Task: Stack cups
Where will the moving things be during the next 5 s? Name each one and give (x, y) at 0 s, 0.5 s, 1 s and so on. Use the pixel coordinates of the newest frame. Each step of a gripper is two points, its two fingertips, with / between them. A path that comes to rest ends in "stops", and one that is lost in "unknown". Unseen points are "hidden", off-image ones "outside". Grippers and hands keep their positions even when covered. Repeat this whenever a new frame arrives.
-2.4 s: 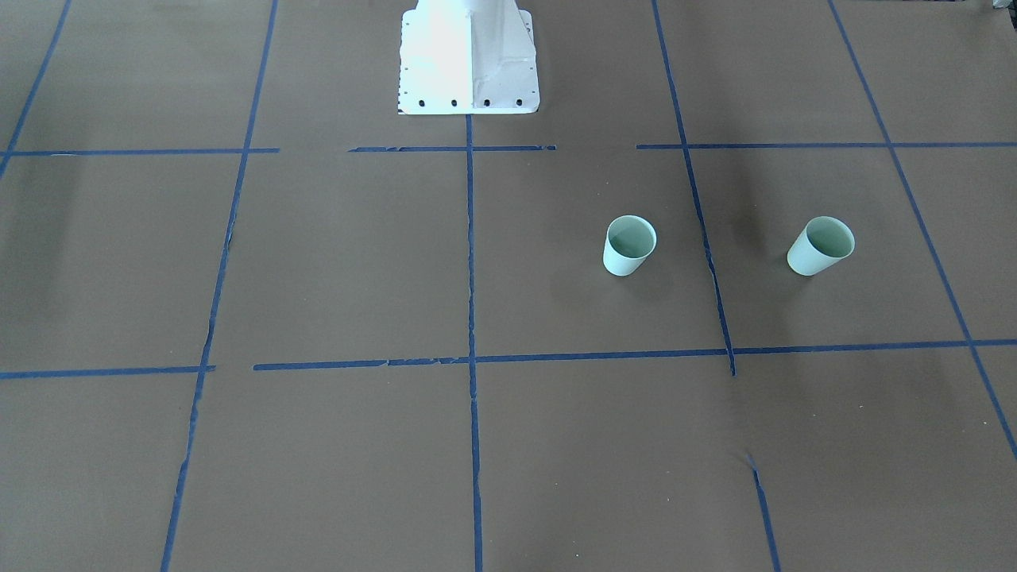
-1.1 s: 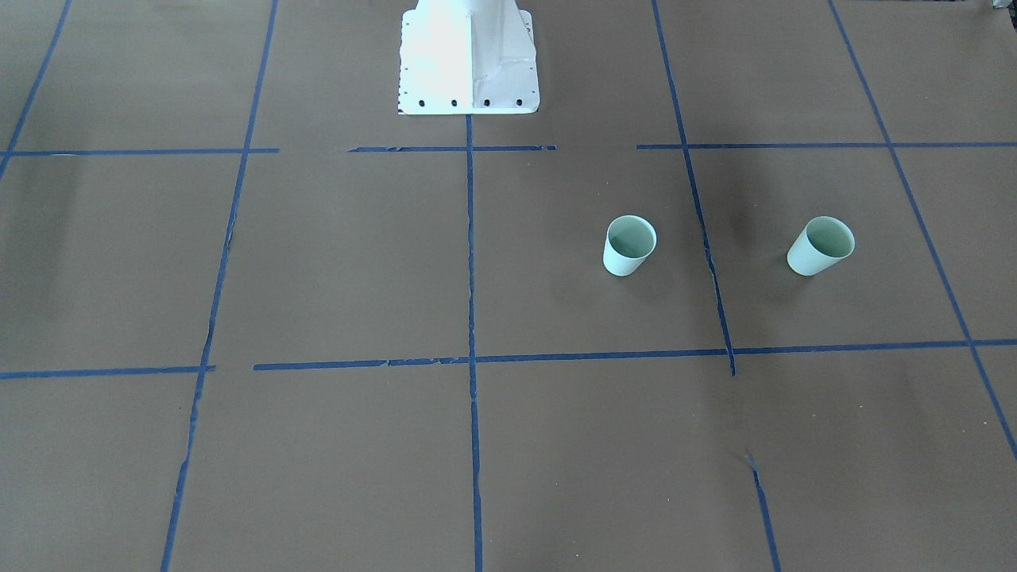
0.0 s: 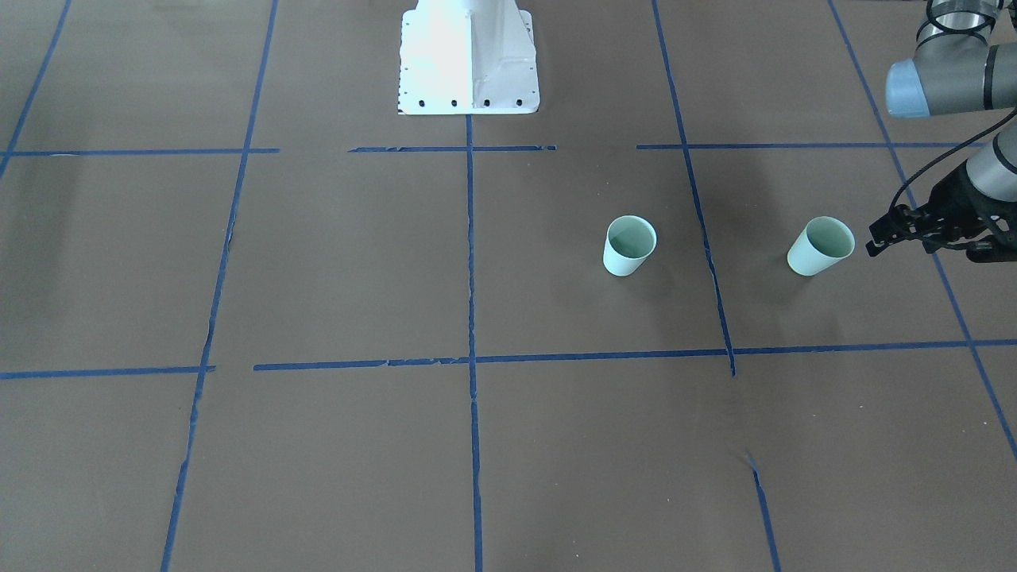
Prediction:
mint green cup: (820, 246) (820, 246) (820, 246) (819, 243) (816, 234) (803, 214) (768, 193) (686, 197) (648, 205) (641, 220) (634, 235)
robot's left gripper: (920, 251)/(867, 253) (899, 249)/(846, 249) (876, 245)/(826, 244) (851, 245)/(824, 244) (837, 233)/(836, 233) (876, 201)/(875, 202) (793, 188)/(792, 189) (686, 197)/(685, 197) (670, 203)/(669, 203) (667, 217)/(666, 218) (670, 219)/(662, 220)

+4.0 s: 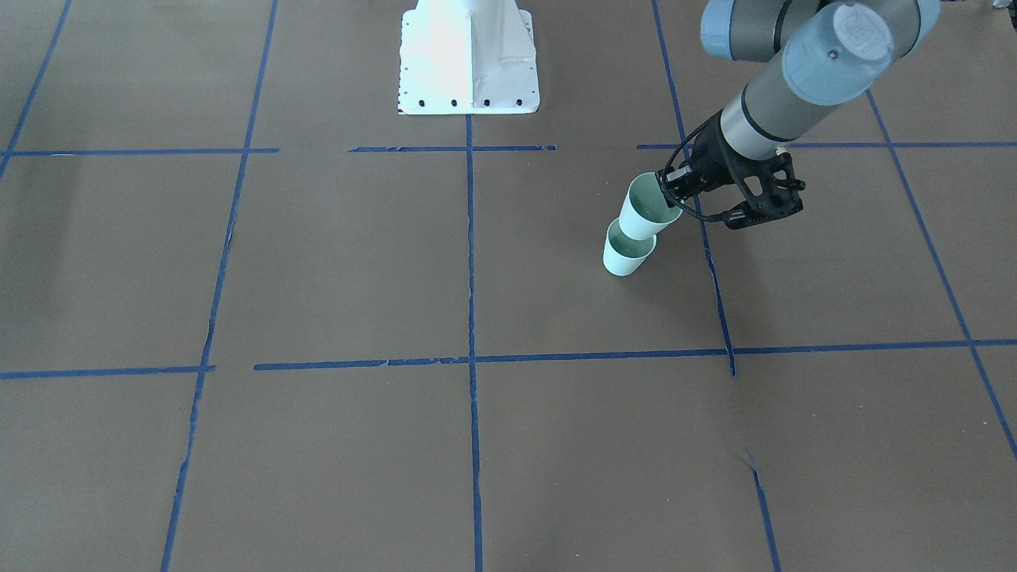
mint green cup: (648, 205) (641, 220) (634, 235) stops
robot's left gripper: (670, 203)/(669, 203) (667, 217)/(666, 218) (670, 219)/(662, 220) (704, 211)/(658, 215) (857, 252)/(793, 239) outside/(956, 262) outside outside outside stops

